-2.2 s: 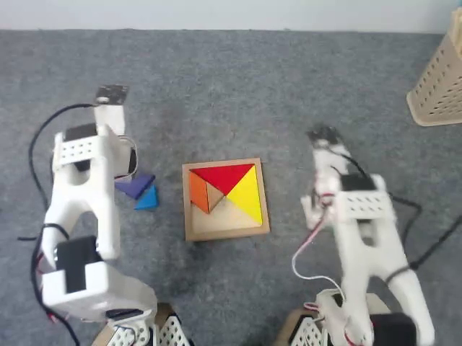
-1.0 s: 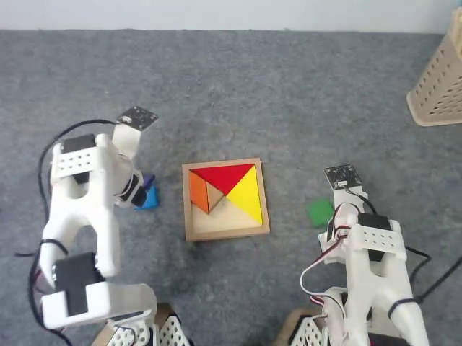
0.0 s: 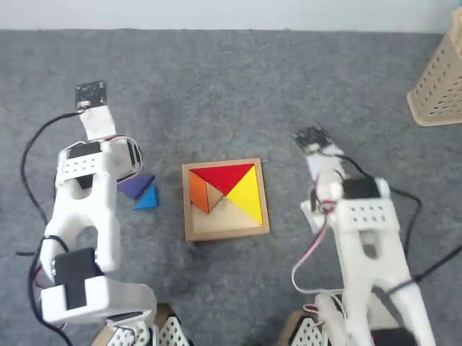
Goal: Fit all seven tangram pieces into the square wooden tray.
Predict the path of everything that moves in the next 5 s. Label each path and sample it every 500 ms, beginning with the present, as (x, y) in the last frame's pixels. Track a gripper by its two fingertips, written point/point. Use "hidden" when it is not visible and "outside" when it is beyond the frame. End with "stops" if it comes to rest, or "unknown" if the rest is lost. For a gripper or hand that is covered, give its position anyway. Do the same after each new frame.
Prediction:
green square piece: hidden (319, 214) (319, 213) (320, 211) (319, 209) hidden (227, 212) stops
right gripper: (314, 225)/(334, 214) (308, 220)/(334, 206) (308, 219)/(333, 205) (310, 218)/(331, 205) (308, 216)/(330, 203) (255, 216)/(274, 201) (219, 219)/(236, 201) (217, 221)/(234, 203) (217, 222)/(234, 205) (221, 222)/(238, 206) (224, 223)/(241, 208)

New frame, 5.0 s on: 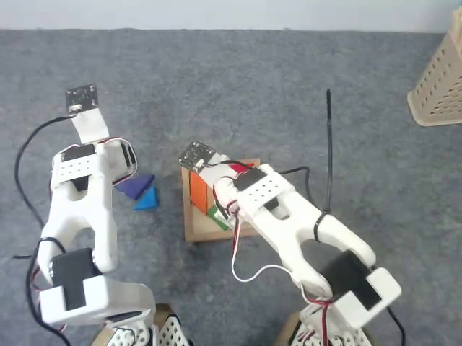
left gripper: (114, 175)/(127, 171) (115, 176)/(129, 172) (120, 184)/(138, 185) (131, 198)/(149, 207) (134, 196)/(152, 205) (136, 195)/(155, 202) (139, 196)/(158, 204) (141, 203)/(159, 211) (140, 198)/(155, 205) (140, 191)/(156, 198) (142, 192)/(161, 199)
right gripper: (224, 223)/(241, 208) (238, 220)/(255, 207) (303, 233)/(319, 225) (334, 261)/(346, 256) stops

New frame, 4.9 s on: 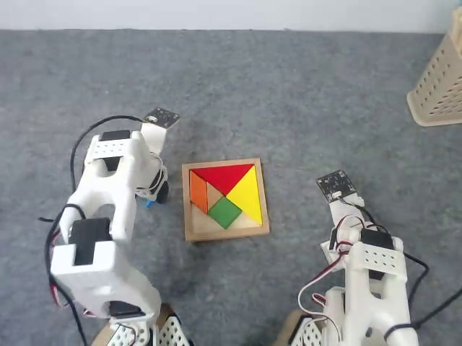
small blue triangle: (149, 196) (149, 189) hidden (149, 188) (146, 192) (141, 196) (135, 206) (135, 211) (134, 212) (132, 212) hidden
left gripper: (142, 193)/(162, 201) (142, 187)/(158, 193) (143, 181)/(159, 187) (146, 173)/(166, 180) (142, 181)/(161, 187) (136, 186)/(156, 191) (131, 193)/(150, 199) (134, 196)/(149, 201) (130, 202)/(147, 208) (127, 208)/(144, 215) (126, 209)/(140, 214)

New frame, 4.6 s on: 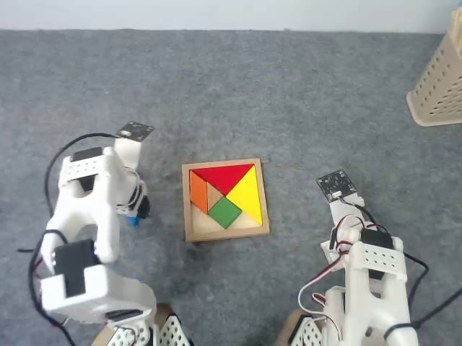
left gripper: (126, 210)/(144, 216) (126, 208)/(140, 214) (139, 199)/(151, 205) (179, 196)/(191, 203) (207, 202)/(218, 210) (219, 210)/(229, 219) (222, 213)/(232, 222) (222, 214)/(232, 223) (221, 212)/(231, 221) (218, 206)/(227, 215) (217, 201)/(223, 212)

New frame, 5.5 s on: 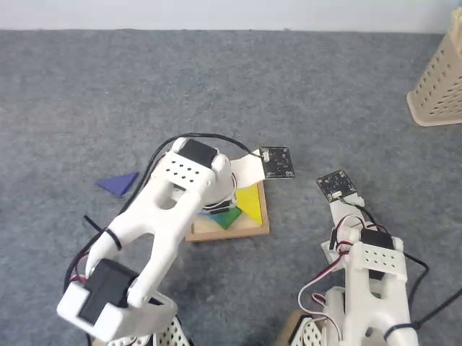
small blue triangle: (213, 213) (209, 223) (209, 223) (209, 223) (209, 223) hidden hidden hidden (212, 233) (219, 239) hidden
left gripper: (214, 200)/(217, 212) (208, 191)/(214, 203) (190, 198)/(200, 207) (158, 197)/(170, 200) (115, 189)/(127, 185) (98, 185)/(110, 179) stops
right gripper: (334, 262)/(346, 257) (334, 262)/(346, 257) (333, 261)/(345, 256) (294, 250)/(307, 242) (230, 233)/(242, 219) (203, 228)/(215, 212) (202, 232)/(213, 215) (201, 234)/(212, 218) (205, 237)/(215, 223) (212, 244)/(220, 231) (214, 247)/(222, 234)

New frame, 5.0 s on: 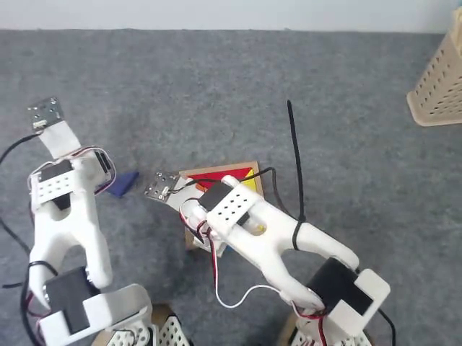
small blue triangle: hidden hidden hidden hidden (229, 213) (228, 216) (227, 219) hidden (245, 231) (243, 228) (244, 227)
right gripper: (214, 247)/(222, 234) (214, 247)/(222, 234) (218, 236)/(226, 225) (222, 226)/(231, 215) (224, 219)/(234, 208) (223, 221)/(232, 210) (222, 223)/(231, 212) (240, 226)/(246, 213) (246, 233)/(245, 220) stops

